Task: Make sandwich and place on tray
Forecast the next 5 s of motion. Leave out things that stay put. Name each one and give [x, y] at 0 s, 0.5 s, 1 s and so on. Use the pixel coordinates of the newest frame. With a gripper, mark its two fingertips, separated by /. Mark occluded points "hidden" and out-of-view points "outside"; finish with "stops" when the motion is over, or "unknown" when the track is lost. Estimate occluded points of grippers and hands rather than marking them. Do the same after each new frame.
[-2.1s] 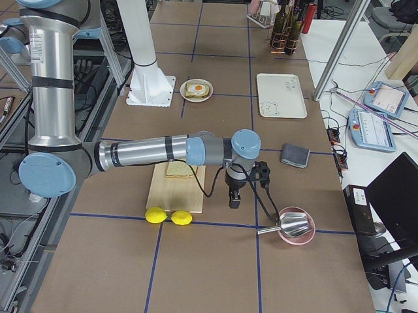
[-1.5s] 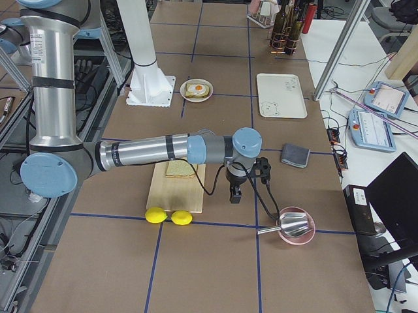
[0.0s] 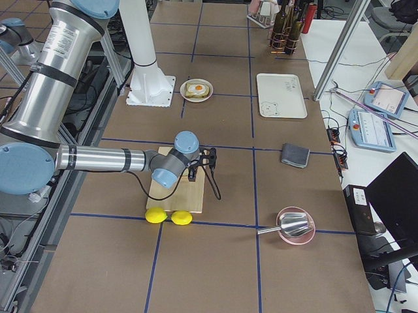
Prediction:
plain bread slice: [181, 169] [181, 169] [181, 169] [181, 169] [181, 169] [181, 169] hidden hidden hidden [198, 88] [198, 88]
robot's right gripper: [198, 160]/[196, 176] [186, 164]/[184, 177] [184, 167]/[181, 178] [183, 171]/[181, 181] [182, 175]/[181, 179] [182, 173]/[182, 174] [186, 153]/[186, 154] [197, 112]/[197, 113] [198, 87]/[198, 88] [197, 89]/[197, 90] [197, 91]/[196, 92]

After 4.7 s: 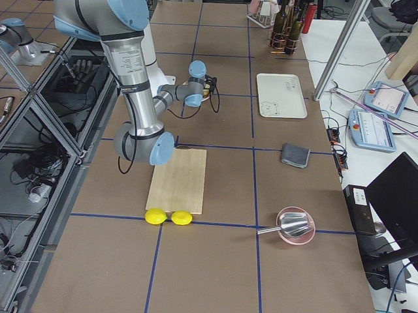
robot's left gripper: outside outside outside [235, 14]/[231, 16] [213, 45]/[212, 47] [198, 67]/[198, 69] [197, 75]/[197, 77] [195, 78]/[195, 80] [193, 80]/[193, 82] stops
robot's right gripper: [197, 90]/[196, 91] [198, 90]/[197, 94] [200, 85]/[196, 97] [201, 84]/[197, 98] [207, 93]/[201, 107] [211, 96]/[205, 110] [213, 98]/[206, 112] stops

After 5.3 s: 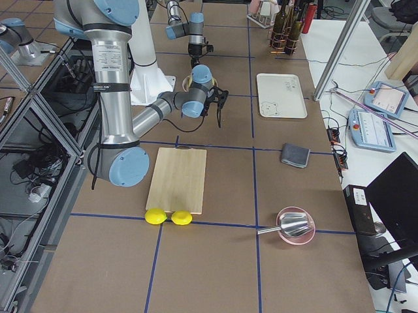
plain bread slice: [200, 80] [232, 83] [263, 86] [274, 86] [282, 87] stops
white plate with egg toast: [199, 84] [230, 87] [260, 91] [272, 90] [280, 90] stops
robot's left gripper: [193, 78]/[194, 78] [212, 79]/[212, 79] [242, 88]/[243, 88] [259, 90]/[260, 90] [263, 90]/[264, 90] [263, 89]/[268, 88] [261, 79]/[265, 78] [246, 60]/[249, 60] [240, 35]/[240, 37] [242, 6]/[240, 9] outside
robot's right gripper: [212, 100]/[206, 114] [210, 115]/[203, 130] [207, 129]/[200, 146] [207, 129]/[200, 146] [207, 129]/[200, 147] [207, 130]/[201, 147] [208, 130]/[201, 147] [213, 138]/[207, 156] [221, 163]/[217, 183] [227, 182]/[227, 204] [222, 179]/[225, 201]

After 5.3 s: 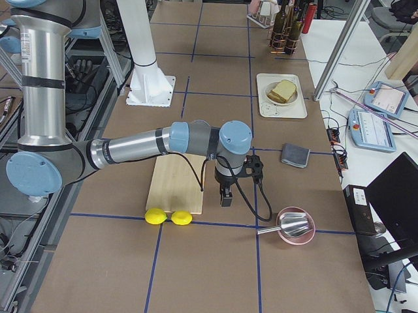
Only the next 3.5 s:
robot's right gripper: [220, 182]/[221, 204] [221, 178]/[223, 201] [225, 177]/[228, 200] [228, 180]/[231, 202] [226, 185]/[229, 208] [230, 180]/[233, 202] [228, 181]/[231, 204] [225, 186]/[227, 209]

